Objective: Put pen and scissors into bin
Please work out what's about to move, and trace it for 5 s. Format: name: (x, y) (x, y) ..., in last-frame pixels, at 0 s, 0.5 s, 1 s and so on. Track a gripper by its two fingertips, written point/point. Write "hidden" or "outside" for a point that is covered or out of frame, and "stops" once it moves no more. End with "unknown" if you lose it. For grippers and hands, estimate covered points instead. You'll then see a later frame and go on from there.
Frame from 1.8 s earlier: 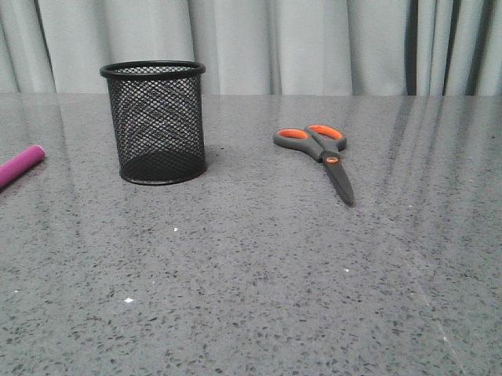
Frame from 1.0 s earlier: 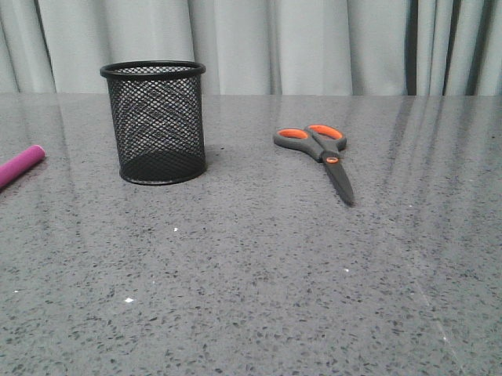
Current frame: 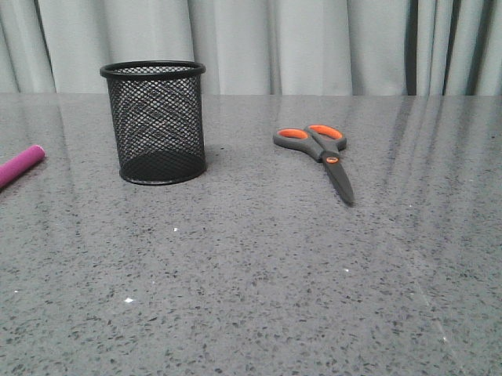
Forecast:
robot's left gripper: outside outside outside outside outside outside outside outside outside/(14, 163) outside/(23, 175) outside/(28, 187)

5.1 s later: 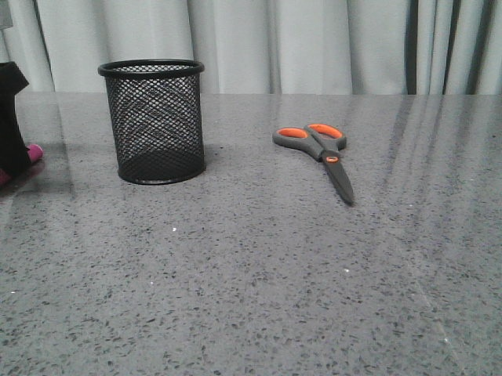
pink pen: (17, 168) (15, 168) (15, 161) (37, 137) (86, 100) (135, 63) (166, 43) (175, 46) (177, 45) (175, 63) (169, 99)
robot's left gripper: outside/(27, 188) (0, 194)/(29, 197) (12, 195)/(21, 196) (8, 105)/(17, 105) outside outside (188, 38)/(196, 37) (192, 52)/(200, 51) (191, 56)/(198, 56) (190, 68)/(197, 69) (185, 76)/(199, 77)

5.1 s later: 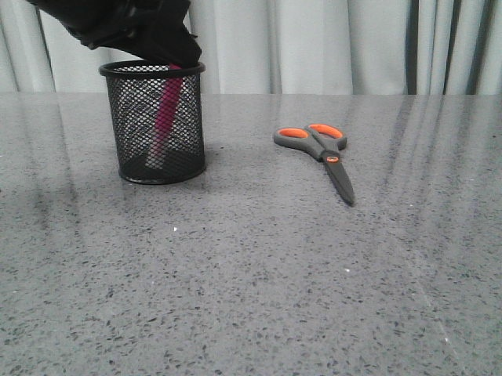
robot's left gripper: (180, 74)/(202, 76) outside outside outside stops
robot's right gripper: outside outside outside outside outside outside outside (334, 82)/(379, 77) (304, 128)/(350, 123) (309, 145)/(352, 137) (313, 140)/(357, 132)

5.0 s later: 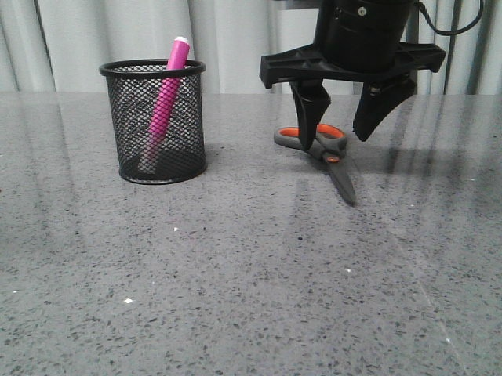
grey and orange scissors: (321, 155) (321, 155) (319, 154) (317, 153) (284, 57) (247, 4) (205, 13) (163, 22) (146, 35) (145, 47) (143, 54)
robot's right gripper: (313, 140)/(357, 132) (310, 139)/(353, 132) (302, 155)/(342, 149) (313, 149)/(331, 146) (299, 36)/(319, 37) outside outside outside (121, 9)/(141, 8) (124, 28)/(143, 25) (127, 42)/(146, 39)

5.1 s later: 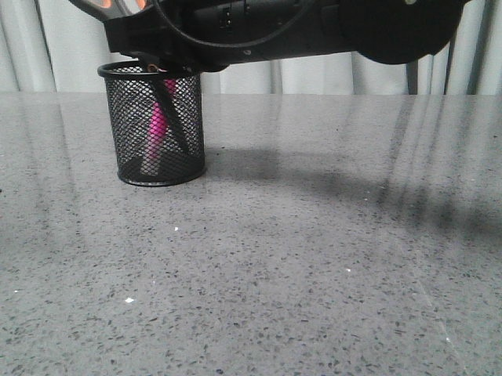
grey and orange scissors: (142, 55) (126, 59) (119, 64) (122, 67) stops
robot's right gripper: (127, 42)/(146, 39) (125, 42)/(147, 38) (108, 26)/(146, 21) outside outside outside stops

